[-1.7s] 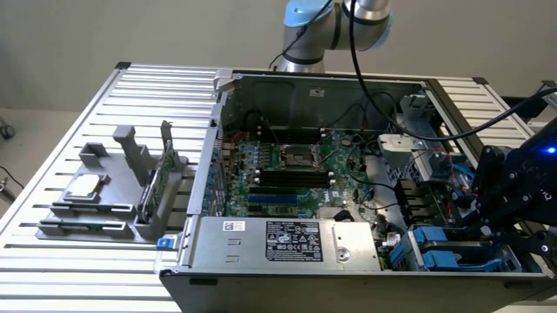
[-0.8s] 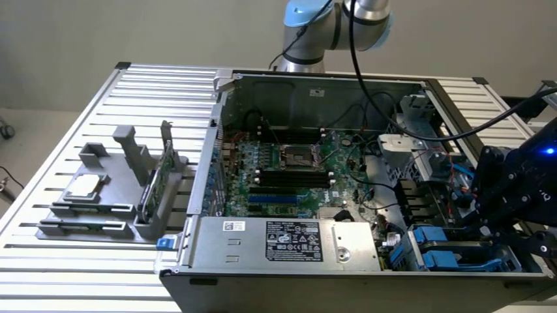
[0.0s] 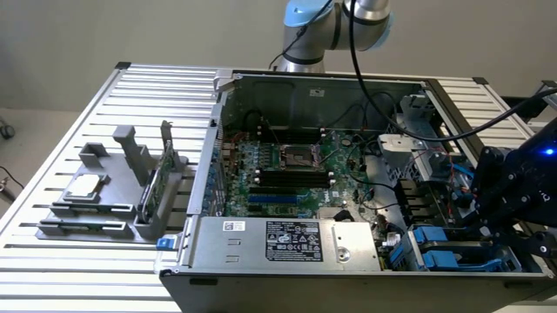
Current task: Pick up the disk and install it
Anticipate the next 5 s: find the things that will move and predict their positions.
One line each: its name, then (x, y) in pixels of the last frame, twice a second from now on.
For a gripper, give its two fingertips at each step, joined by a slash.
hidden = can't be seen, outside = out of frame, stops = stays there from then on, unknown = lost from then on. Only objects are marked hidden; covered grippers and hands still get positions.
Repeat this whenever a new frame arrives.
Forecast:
gripper: (468, 237)/(466, 232) (469, 237)/(467, 232) (469, 237)/(467, 232) (468, 238)/(466, 233) (468, 238)/(466, 233) (472, 239)/(467, 227) (470, 236)/(465, 224) (463, 233)/(458, 221) (455, 229)/(450, 217) stops

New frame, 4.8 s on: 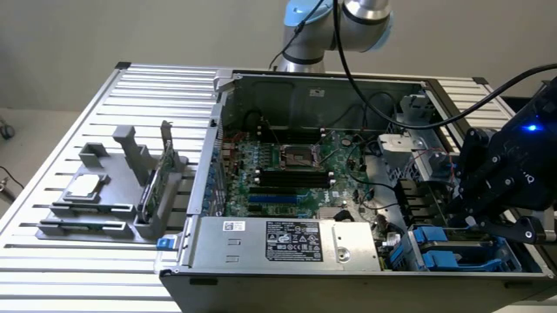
gripper: (455, 229)/(450, 217) (455, 229)/(450, 217) (455, 229)/(450, 217) (455, 229)/(450, 217) (456, 228)/(451, 216) (461, 223)/(456, 210) (461, 220)/(456, 208) (461, 215)/(455, 204) (462, 213)/(457, 202) (465, 214)/(460, 203) (467, 214)/(461, 203)

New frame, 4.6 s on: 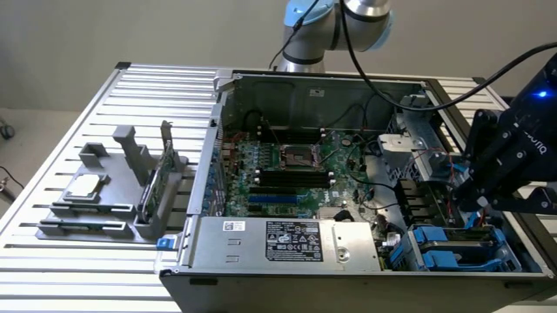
gripper: (466, 214)/(460, 203) (467, 214)/(461, 203) (465, 215)/(460, 204) (463, 212)/(461, 208) (463, 213)/(460, 208) (461, 215)/(458, 211) (460, 220)/(458, 215) (462, 227)/(460, 222) (461, 233)/(459, 228) stops

